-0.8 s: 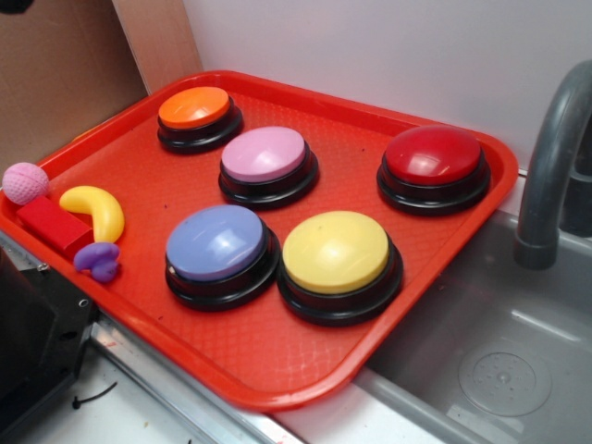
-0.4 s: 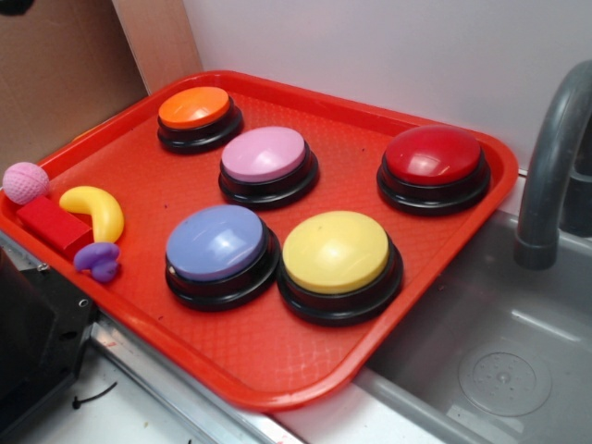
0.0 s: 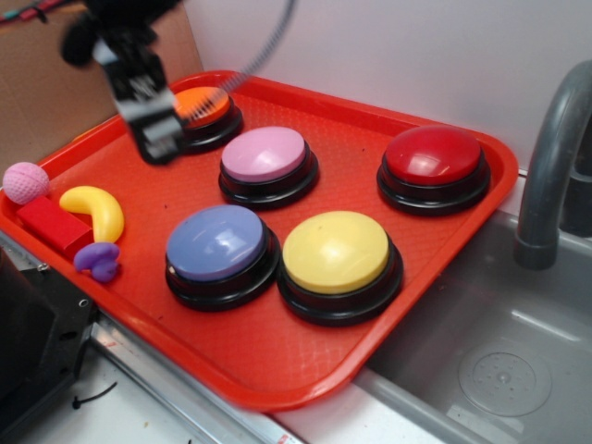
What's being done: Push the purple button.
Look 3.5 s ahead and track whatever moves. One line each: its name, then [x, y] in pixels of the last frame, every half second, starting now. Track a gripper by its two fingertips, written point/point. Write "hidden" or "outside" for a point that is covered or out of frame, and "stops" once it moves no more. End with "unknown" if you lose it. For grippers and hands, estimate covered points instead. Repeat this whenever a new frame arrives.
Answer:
robot's right gripper: [141, 102]/[166, 143] [214, 176]/[221, 234] [221, 221]/[219, 280] [214, 219]/[212, 276] [202, 172]/[205, 225] [201, 221]/[203, 273] [188, 154]/[192, 207] [164, 93]/[171, 142]

